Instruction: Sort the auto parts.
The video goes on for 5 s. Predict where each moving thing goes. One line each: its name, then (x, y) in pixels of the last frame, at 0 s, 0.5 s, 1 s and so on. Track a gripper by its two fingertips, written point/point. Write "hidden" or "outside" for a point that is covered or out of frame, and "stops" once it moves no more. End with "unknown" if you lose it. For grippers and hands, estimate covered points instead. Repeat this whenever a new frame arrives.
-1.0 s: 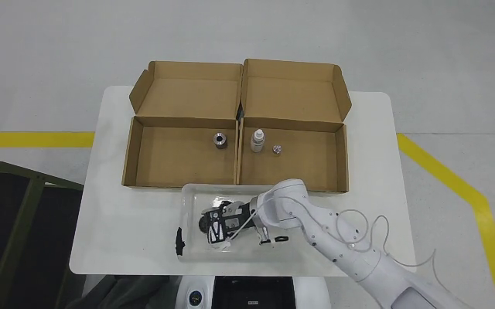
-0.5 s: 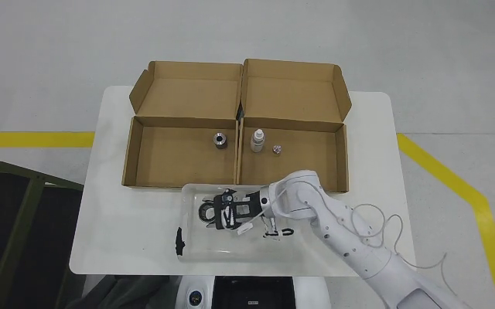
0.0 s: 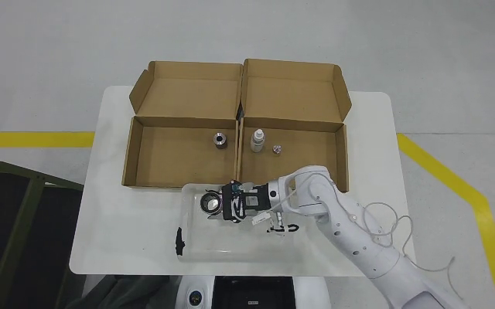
dark metal cylindrical sleeve: (211, 203) (210, 194) (207, 172) (208, 163) (210, 156) hidden hidden hidden (213, 162) stops
robot's right gripper: (209, 217)/(209, 192) (208, 208)/(208, 183) (204, 186)/(206, 162) (207, 168)/(210, 145) (208, 168)/(211, 146) (210, 170)/(212, 149) (211, 172)/(213, 151) (212, 173)/(213, 151) (208, 169)/(210, 146) (201, 161)/(204, 135) (207, 175)/(212, 146)

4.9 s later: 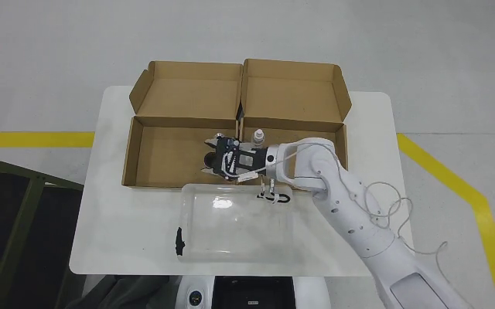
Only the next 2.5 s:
robot's right gripper: (203, 172)/(208, 143) (235, 181)/(247, 140) (278, 180)/(305, 138) (313, 178)/(356, 142) (338, 171)/(388, 143) (348, 169)/(399, 143)

